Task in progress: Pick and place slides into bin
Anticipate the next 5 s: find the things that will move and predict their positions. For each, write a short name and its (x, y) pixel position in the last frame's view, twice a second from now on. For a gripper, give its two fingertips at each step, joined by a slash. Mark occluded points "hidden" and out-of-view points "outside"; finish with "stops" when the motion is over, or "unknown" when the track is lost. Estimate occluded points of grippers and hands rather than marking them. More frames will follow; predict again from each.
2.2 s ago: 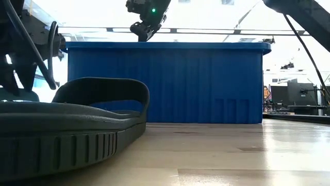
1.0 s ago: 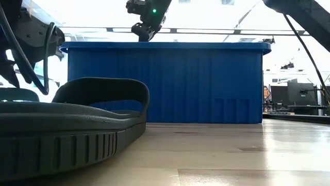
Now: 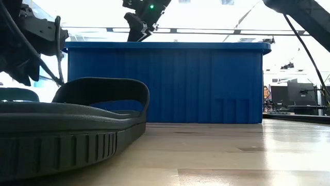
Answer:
green slide sandal: (8, 105) (8, 105) (8, 105) (8, 105) (8, 105) (9, 99) (18, 57) (70, 8) (101, 14) hidden hidden
robot's left gripper: (32, 72)/(26, 76) (36, 66)/(10, 79) (16, 61)/outside (2, 83)/outside (9, 91)/outside outside (16, 37)/(15, 37) outside (115, 11)/(115, 11) (125, 51)/(125, 51) (142, 65)/(142, 65)
robot's right gripper: (126, 46)/(130, 45) (126, 46)/(130, 45) (126, 46)/(130, 45) (126, 46)/(130, 45) (126, 46)/(130, 45) (126, 46)/(130, 45) (121, 40)/(126, 40) (157, 37)/(162, 34) outside (176, 20)/(181, 19) (186, 43)/(189, 40)

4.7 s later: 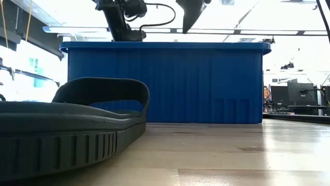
robot's left gripper: (130, 60)/(130, 60) (140, 64)/(139, 65) (137, 75)/(132, 77) (137, 77)/(125, 82) (137, 70)/(121, 76) (147, 51)/(137, 60) (158, 42)/(151, 51) (163, 38)/(158, 48) stops
robot's right gripper: (182, 35)/(185, 33) (185, 43)/(188, 40) (181, 44)/(185, 43) (154, 41)/(157, 45) (158, 72)/(157, 72) (276, 12)/(279, 24) outside outside outside stops

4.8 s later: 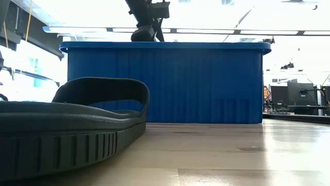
green slide sandal: hidden (278, 120) (220, 54) (179, 22) (171, 11) (170, 6) (187, 11) hidden hidden hidden hidden
blue plastic bin: (165, 83) (165, 83) (165, 83) (165, 83) (167, 74) (169, 80) stops
robot's left gripper: (163, 38)/(159, 47) (164, 37)/(160, 47) (164, 11)/(164, 21) outside outside outside outside outside outside outside outside
robot's right gripper: outside outside (251, 29)/(251, 29) (169, 18)/(169, 18) outside outside outside (199, 52)/(199, 52) (199, 85)/(199, 85) (195, 89)/(197, 88) (190, 84)/(193, 82)

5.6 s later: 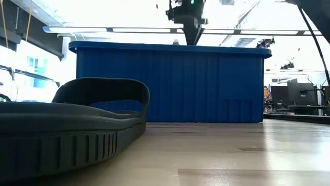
black slide sandal: (67, 128) (67, 128) (67, 128) (67, 117) (67, 99) (76, 34) (134, 2) (164, 16) (176, 36) hidden hidden
robot's left gripper: outside (41, 2)/outside (75, 15)/outside (113, 72)/(97, 80) (113, 96)/(110, 101) (111, 38)/(110, 38) outside (166, 14)/(166, 14) (184, 60)/(184, 60) (188, 69)/(189, 70) (190, 64)/(192, 66)
robot's right gripper: (188, 53)/(190, 52) (176, 33)/(177, 33) (167, 22)/(169, 22) (170, 22)/(172, 22) (177, 22)/(178, 21) (185, 18)/(186, 19) outside outside (222, 7)/(226, 9) (241, 26)/(243, 28) (254, 32)/(255, 34)

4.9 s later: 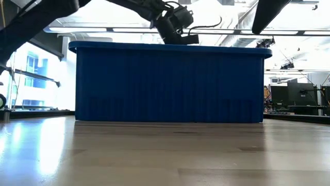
robot's left gripper: (189, 68)/(190, 70) (191, 32)/(192, 33) outside outside outside outside outside outside outside outside outside
robot's right gripper: (253, 34)/(254, 35) (262, 38)/(260, 41) (242, 110)/(231, 104) (142, 37)/(144, 44) (23, 24)/(38, 34) outside outside outside outside outside outside

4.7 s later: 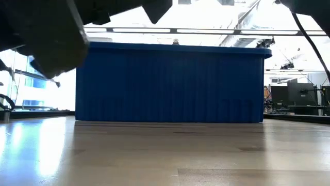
black slide sandal: hidden (3, 123) hidden (14, 93) (61, 72) (138, 37) (199, 13) (192, 37) hidden hidden hidden
robot's right gripper: outside outside outside outside outside outside outside outside (186, 24)/(186, 24) (174, 50)/(174, 50) (152, 44)/(152, 44)

